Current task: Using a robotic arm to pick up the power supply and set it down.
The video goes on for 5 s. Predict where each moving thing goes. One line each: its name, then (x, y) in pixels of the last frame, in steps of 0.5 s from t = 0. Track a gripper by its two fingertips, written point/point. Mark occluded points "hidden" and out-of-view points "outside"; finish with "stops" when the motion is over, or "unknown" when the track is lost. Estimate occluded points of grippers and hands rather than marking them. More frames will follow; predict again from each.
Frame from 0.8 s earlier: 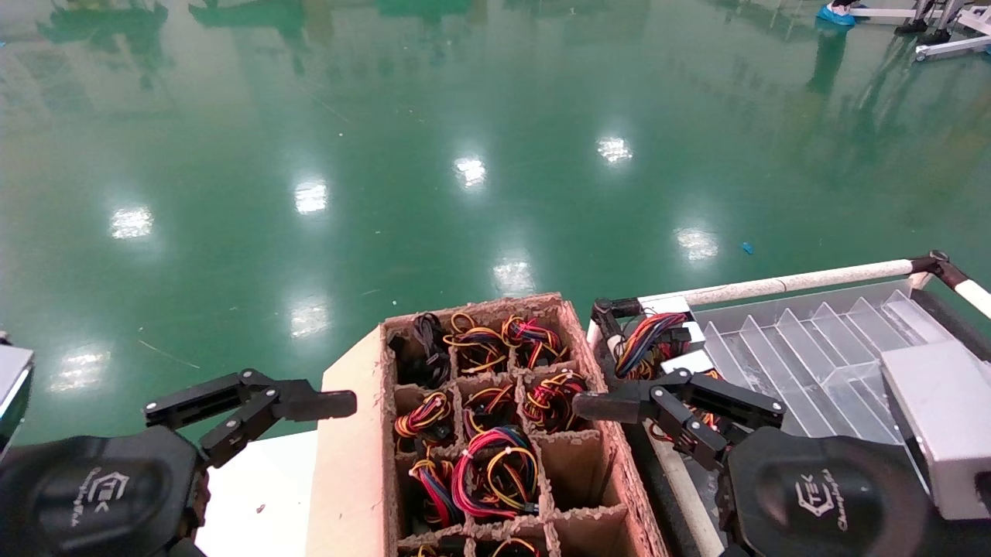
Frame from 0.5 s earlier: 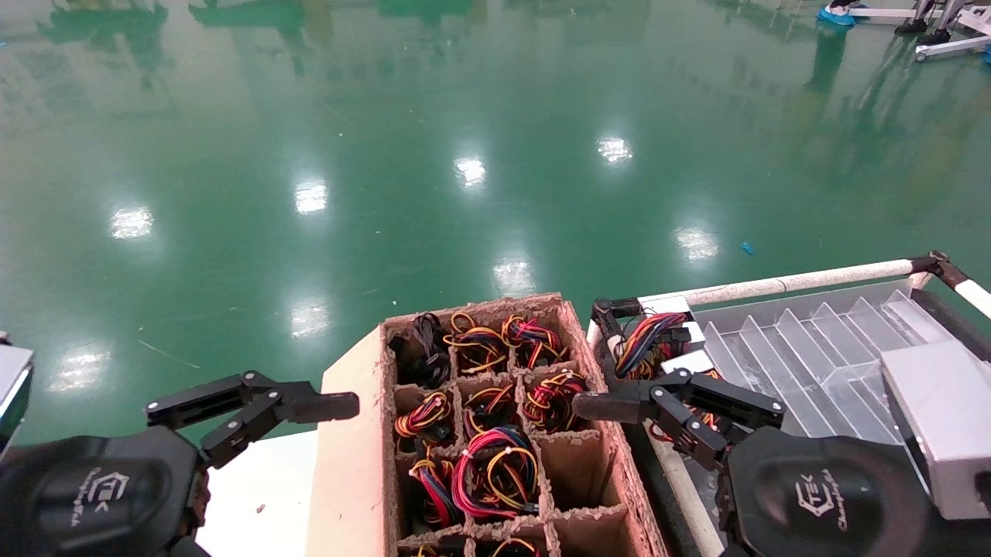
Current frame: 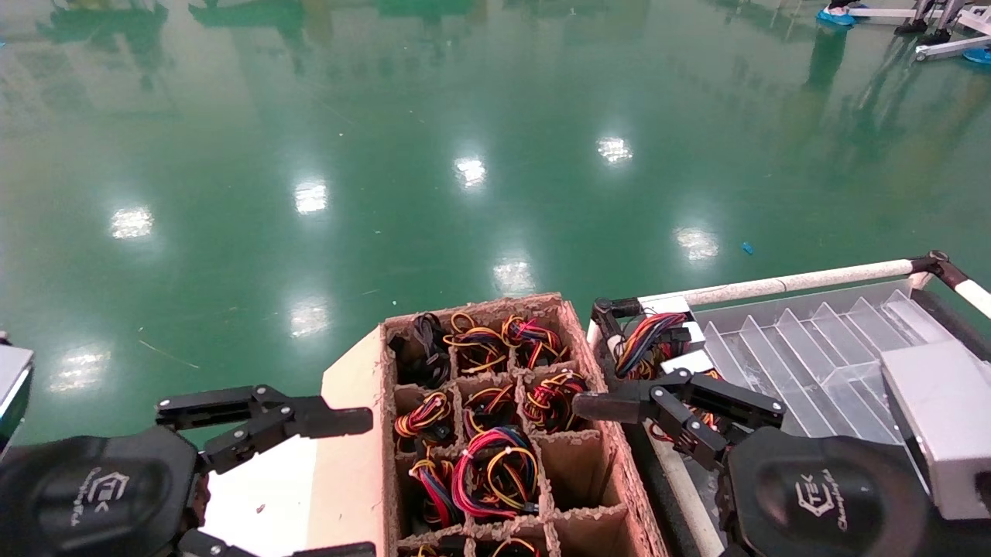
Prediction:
grey power supply with coloured cables: (554, 408) (554, 408) (554, 408) (554, 408) (554, 408) (553, 412) (555, 392) (644, 355) (755, 316) (787, 332) (766, 385)
left gripper: (372, 419)/(375, 552) (380, 450)/(382, 514) (385, 470)/(386, 489) (384, 464)/(386, 494) (380, 438)/(384, 526) (365, 413)/(369, 553) (356, 404)/(359, 555) stops
right gripper: (574, 405)/(567, 555) (579, 360)/(557, 474) (576, 347)/(553, 427) (561, 378)/(552, 432) (553, 399)/(549, 424) (564, 399)/(562, 412) (574, 343)/(570, 357) (675, 272)/(669, 286) (799, 199)/(792, 214) (832, 212)/(825, 227) (804, 282)/(798, 296)

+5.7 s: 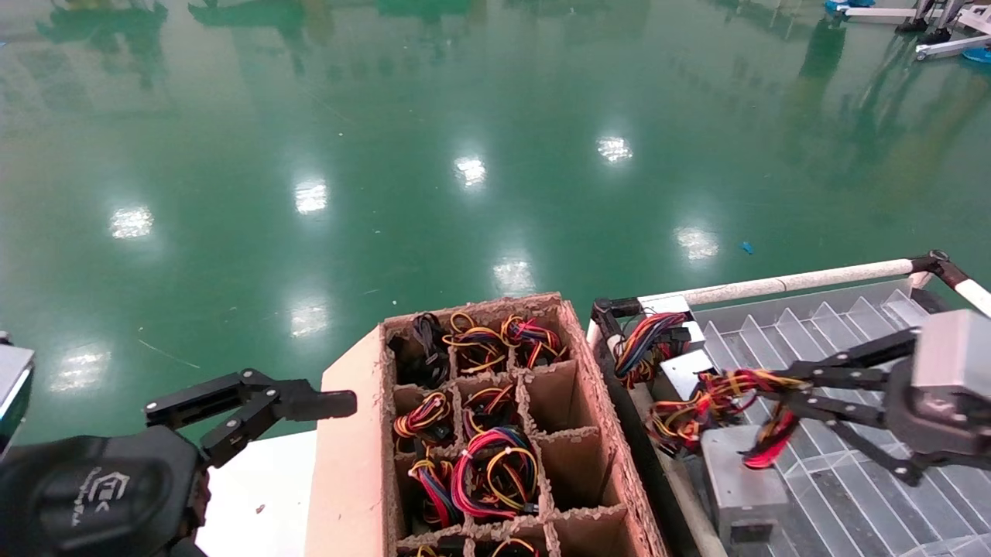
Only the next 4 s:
right gripper: (765, 381)/(760, 393) (762, 382)/(759, 394) (776, 388)/(773, 401) (787, 384)/(778, 411) (789, 364)/(769, 415) (775, 318)/(744, 400) (719, 337)/(688, 449) (661, 361)/(638, 498) (615, 381)/(598, 537)

